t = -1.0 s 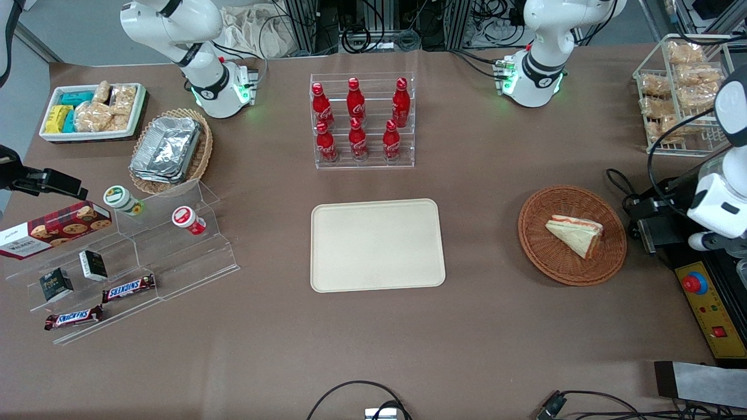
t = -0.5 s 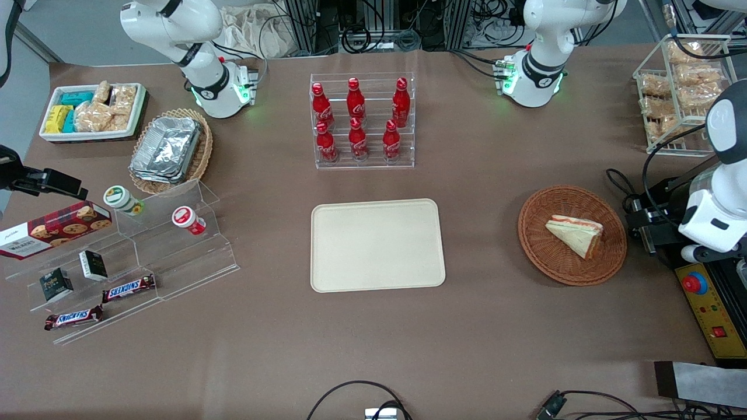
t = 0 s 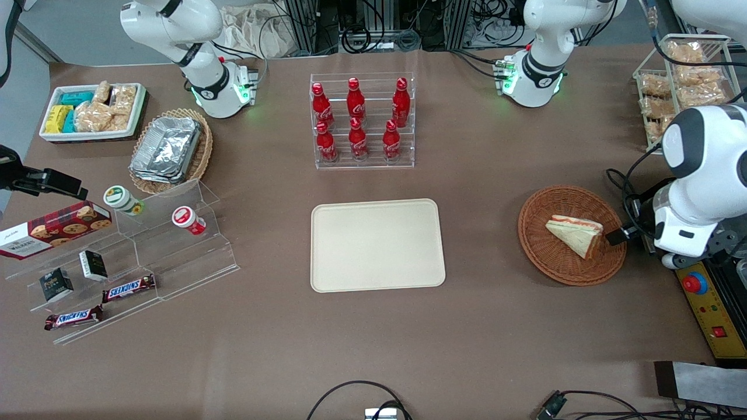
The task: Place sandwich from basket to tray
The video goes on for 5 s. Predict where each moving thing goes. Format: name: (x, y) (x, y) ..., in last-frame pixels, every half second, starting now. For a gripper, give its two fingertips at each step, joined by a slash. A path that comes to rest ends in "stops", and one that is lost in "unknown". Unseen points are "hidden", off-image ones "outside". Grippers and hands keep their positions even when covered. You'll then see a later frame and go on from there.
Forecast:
wrapped triangular sandwich: (575, 234) (575, 234) (575, 234) (575, 234) (577, 233) (585, 226) (557, 222) (485, 220) hidden hidden hidden
gripper: (611, 239)/(644, 221) (595, 238)/(622, 221) (591, 240)/(616, 223) (583, 237)/(608, 221) (580, 235)/(599, 223) (589, 229)/(597, 224) (591, 229)/(598, 226) (496, 228)/(504, 226) (435, 243)/(442, 243) (419, 248)/(426, 248) (415, 248)/(443, 248)

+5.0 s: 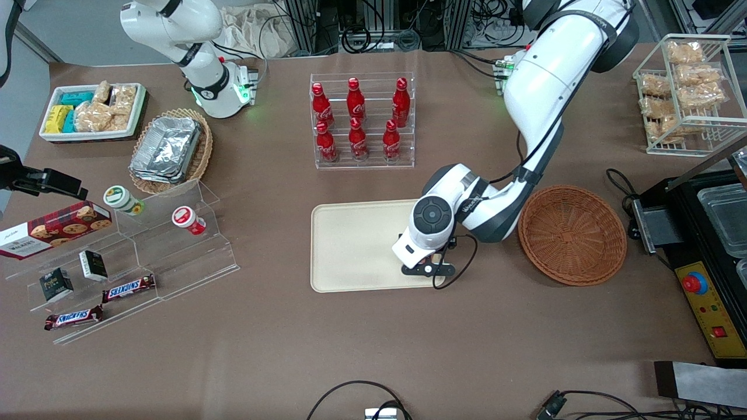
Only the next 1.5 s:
gripper: (415, 248)/(441, 248) (451, 245)/(487, 241) (504, 233)/(542, 227) (545, 213)/(587, 207)

